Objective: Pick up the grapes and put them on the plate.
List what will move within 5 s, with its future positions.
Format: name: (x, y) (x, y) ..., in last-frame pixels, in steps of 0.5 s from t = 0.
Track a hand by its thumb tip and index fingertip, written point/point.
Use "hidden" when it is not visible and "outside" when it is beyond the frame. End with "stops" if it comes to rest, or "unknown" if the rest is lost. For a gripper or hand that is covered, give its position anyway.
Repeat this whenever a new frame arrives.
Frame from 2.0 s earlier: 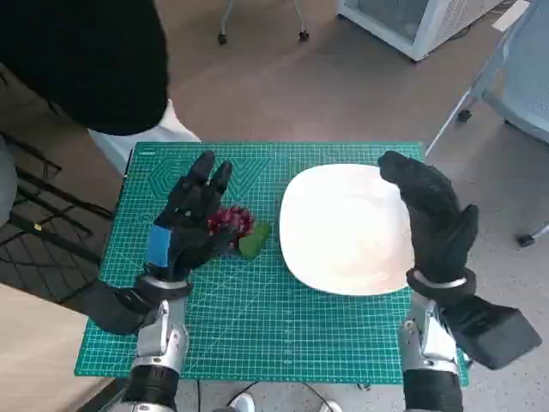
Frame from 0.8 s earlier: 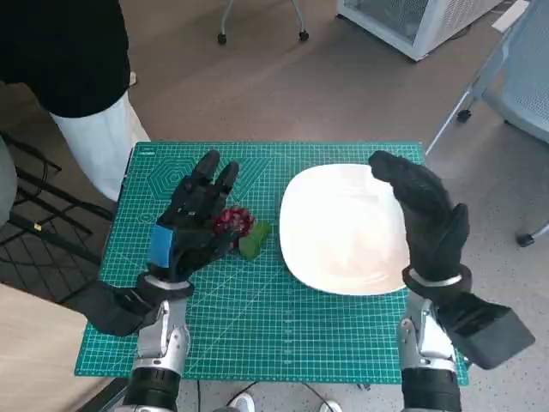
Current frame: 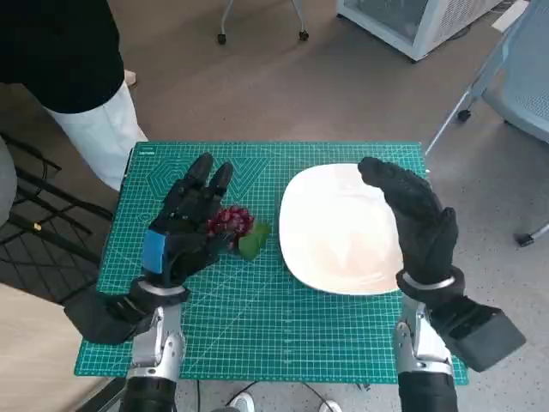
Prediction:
bunch of red grapes with green leaf: (221, 228) (221, 228) (221, 228) (221, 228) (221, 228) (221, 228) (221, 228) (223, 226) (225, 220) stops
left black-gloved robot hand: (232, 234)/(228, 166) (220, 238)/(208, 157) (204, 256)/(209, 167) (210, 255)/(222, 176) (222, 251)/(233, 182) (230, 244)/(239, 185) (231, 240)/(242, 193) (232, 239)/(244, 195) (232, 234)/(244, 192) (232, 230)/(242, 191) (232, 229)/(240, 191)

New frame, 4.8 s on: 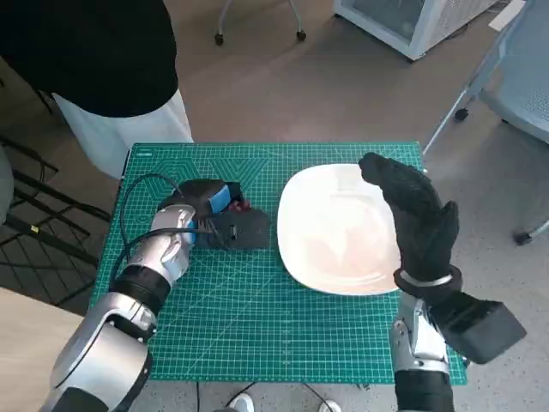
bunch of red grapes with green leaf: (225, 217) (225, 217) (227, 215) (234, 200) (240, 186) (252, 181) (291, 187) (331, 193) (352, 201) (353, 207) (347, 215)
left black-gloved robot hand: (232, 229)/(239, 191) (232, 229)/(240, 191) (234, 226)/(241, 188) (238, 215)/(247, 170) (240, 205)/(251, 151) (248, 204)/(261, 141) (288, 207)/(305, 149) (327, 211)/(349, 157) (349, 215)/(373, 164) (353, 219)/(376, 170) (352, 223)/(379, 169)
right black-gloved robot hand: (452, 204)/(365, 159) (454, 202)/(367, 157) (458, 199)/(370, 154) (462, 197)/(373, 151) (464, 196)/(375, 150) (468, 197)/(379, 150) (476, 201)/(385, 151) (483, 204)/(391, 152) (489, 209)/(396, 154) stops

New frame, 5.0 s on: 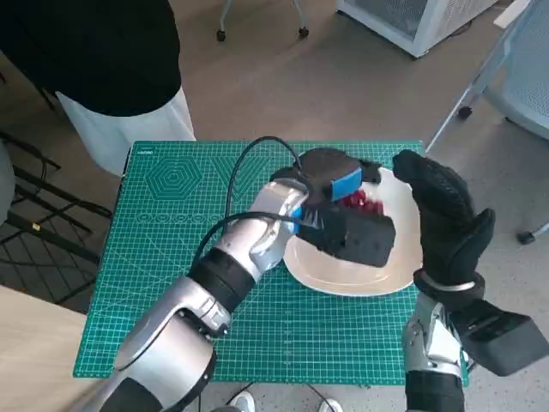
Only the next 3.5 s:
left black-gloved robot hand: (352, 223)/(379, 169) (344, 215)/(367, 151) (335, 207)/(355, 132) (277, 177)/(271, 103) (200, 201)/(200, 131) (200, 208)/(202, 138) (199, 216)/(204, 145) (199, 223)/(207, 152)
right black-gloved robot hand: (489, 211)/(399, 156) (488, 211)/(398, 156) (486, 211)/(396, 155) (482, 211)/(390, 154) (472, 209)/(384, 155) (472, 211)/(384, 157) stops

